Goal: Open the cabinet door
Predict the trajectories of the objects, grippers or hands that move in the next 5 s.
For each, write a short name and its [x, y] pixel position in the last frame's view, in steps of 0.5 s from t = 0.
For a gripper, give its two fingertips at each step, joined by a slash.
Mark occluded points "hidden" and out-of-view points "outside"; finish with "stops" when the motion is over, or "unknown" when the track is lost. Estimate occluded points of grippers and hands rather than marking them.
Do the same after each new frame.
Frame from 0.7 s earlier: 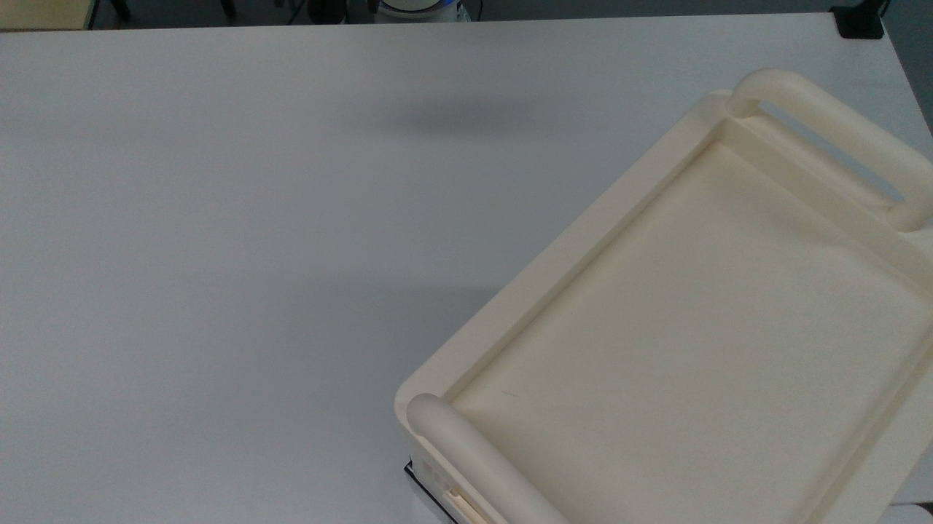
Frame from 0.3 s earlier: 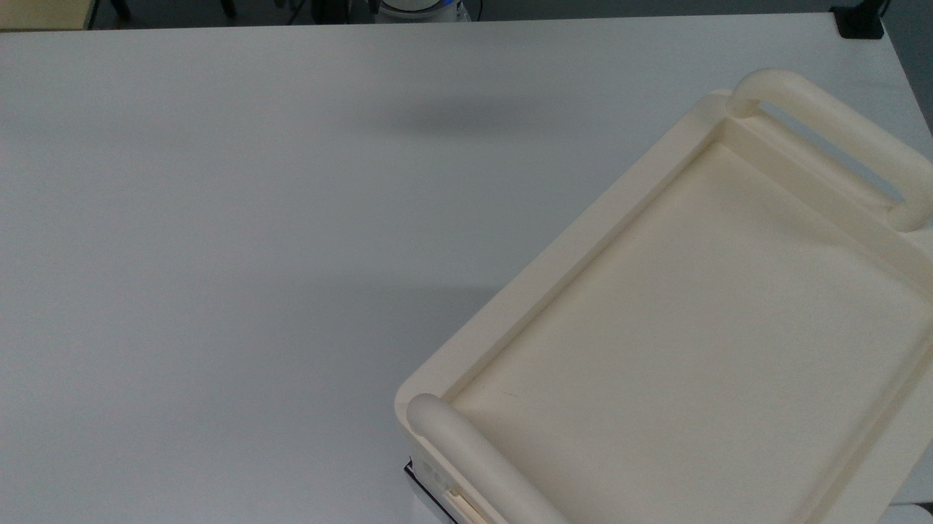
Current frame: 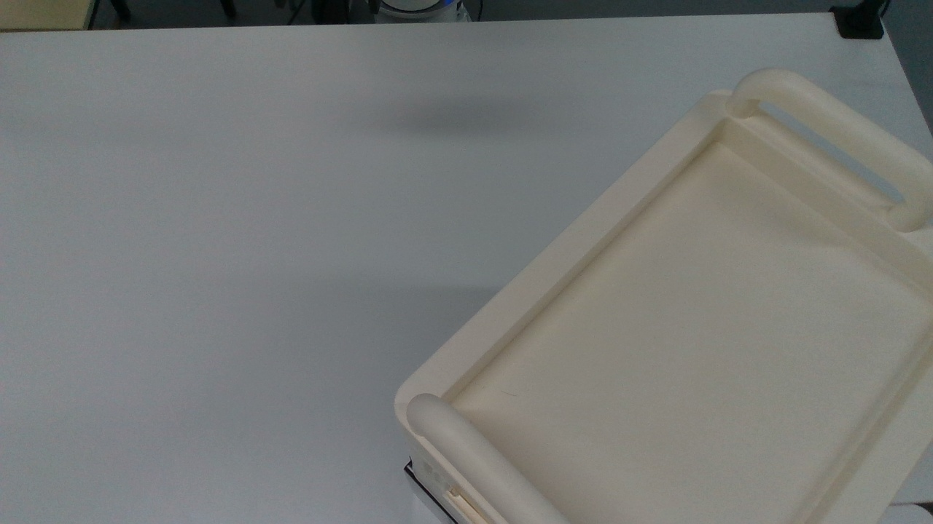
gripper: [285, 0]/[371, 6] [285, 1]/[372, 6] [303, 15]/[390, 2] [367, 40]/[457, 15] [484, 108]/[539, 85] [550, 132]/[595, 109] [594, 144]/[628, 124] [617, 174]/[648, 156] [625, 189]/[648, 175] [631, 186]/[643, 179] [626, 184]/[639, 177]

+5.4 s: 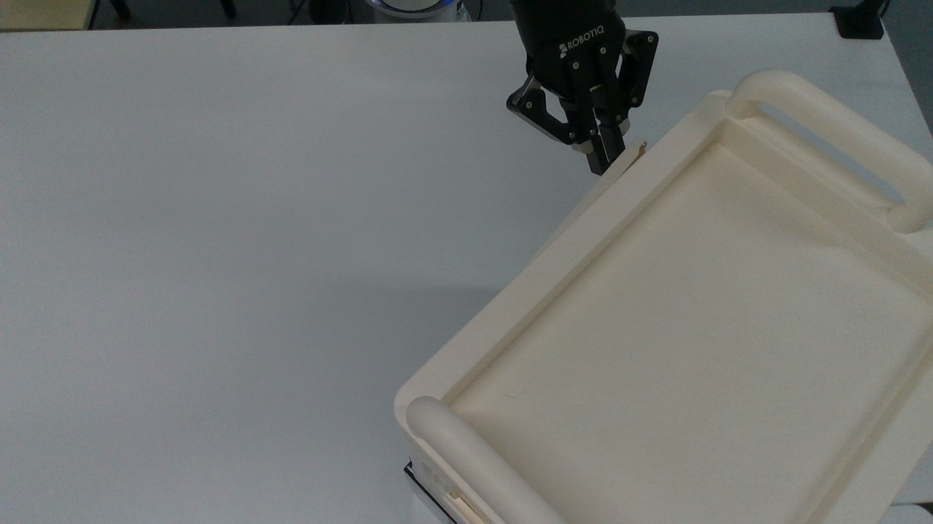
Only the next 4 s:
cream cabinet door with copper handle: [542, 265] [515, 259] [478, 262] [396, 266] [338, 282] [305, 306] [295, 314] [299, 311] [303, 308]
gripper: [606, 172]/[618, 165] [560, 151]/[572, 145] [484, 138]/[500, 131] [281, 152]/[345, 136] [125, 126]/[220, 116] [99, 91]/[192, 82] outside outside outside

